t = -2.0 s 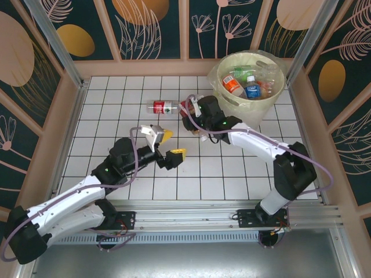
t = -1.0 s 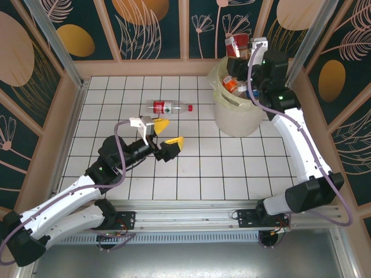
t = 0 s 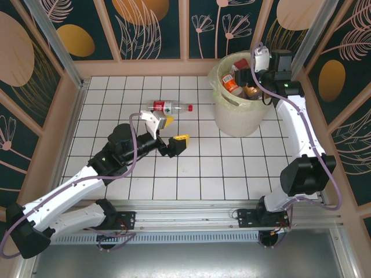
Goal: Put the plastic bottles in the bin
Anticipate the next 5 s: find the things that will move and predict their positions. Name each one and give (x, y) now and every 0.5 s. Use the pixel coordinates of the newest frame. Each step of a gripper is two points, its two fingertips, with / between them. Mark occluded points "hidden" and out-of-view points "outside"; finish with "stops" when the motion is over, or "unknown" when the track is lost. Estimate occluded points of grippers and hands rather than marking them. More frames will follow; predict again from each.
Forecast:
robot's left gripper: (174, 119)/(189, 135) (174, 120)/(189, 136) (174, 120)/(189, 136) (174, 120)/(189, 135) (175, 121)/(191, 136) (175, 121)/(191, 136) (173, 119)/(188, 134) (169, 120)/(186, 134) (164, 105)/(182, 119) (165, 103)/(179, 118) (169, 99)/(181, 113)
robot's right gripper: (238, 74)/(255, 70) (246, 69)/(265, 67) (276, 67)/(289, 70) (268, 72)/(276, 74) (265, 71)/(273, 72) (243, 65)/(253, 64) (239, 68)/(247, 67) (238, 66)/(250, 66) (238, 90)/(252, 87) (226, 129)/(238, 126) (222, 140)/(233, 136)

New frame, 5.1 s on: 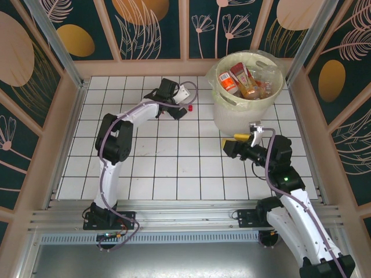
clear water bottle with red cap: (168, 107) (169, 108) (169, 113) (172, 116) (172, 120) (176, 127) (191, 132) (198, 133) (200, 131) (210, 121) (244, 87)
robot's left gripper: (170, 97)/(182, 111) (171, 99)/(182, 113) (169, 104)/(179, 116) (167, 114)/(178, 122) (165, 121)/(174, 125) (171, 130)/(180, 133) (187, 139)/(196, 143) (194, 141)/(202, 146) (195, 139)/(205, 146) (191, 132)/(204, 144) (185, 128)/(197, 144)
robot's right gripper: (223, 140)/(234, 136) (223, 140)/(235, 136) (224, 140)/(235, 136) (224, 141)/(236, 137) (224, 142)/(235, 138) (222, 140)/(232, 140) (206, 137)/(216, 139) (195, 129)/(205, 130) (195, 127)/(202, 127) (206, 114)/(214, 113) (242, 77)/(254, 77)

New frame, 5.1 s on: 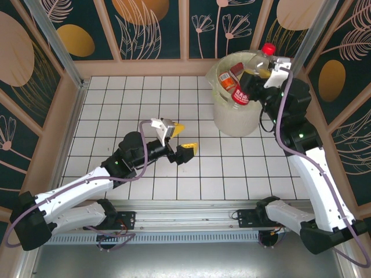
clear water bottle with red cap: (250, 80) (254, 72) (258, 64) (259, 63) (259, 68) (259, 73) stops
robot's right gripper: (245, 71)/(258, 72) (260, 55)/(275, 55) (260, 59)/(276, 57) (255, 61)/(274, 57) (254, 54)/(275, 51) (260, 55)/(275, 55) (257, 67)/(269, 67) (257, 57)/(271, 58) (250, 60)/(262, 60) (249, 58)/(261, 58) (255, 56)/(272, 57)

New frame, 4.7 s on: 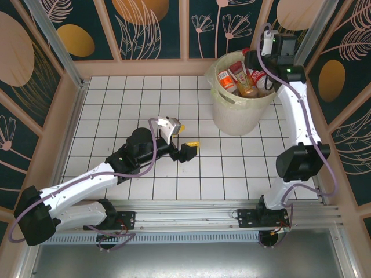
robot's left gripper: (185, 128)/(199, 143) (182, 126)/(196, 142) (166, 118)/(185, 133) (163, 119)/(182, 132) (163, 120)/(183, 132) (157, 120)/(177, 130) (147, 116)/(167, 124) (124, 122)/(146, 124) (105, 125)/(127, 122) (100, 128)/(122, 125) (98, 130)/(119, 127)
robot's right gripper: (249, 56)/(263, 56) (253, 69)/(271, 69) (250, 102)/(270, 102) (240, 117)/(258, 119) (242, 107)/(259, 110) (241, 101)/(258, 103) (249, 107)/(269, 109) (251, 126)/(272, 130) (252, 127)/(272, 130) (251, 123)/(270, 126) (250, 124)/(270, 127)

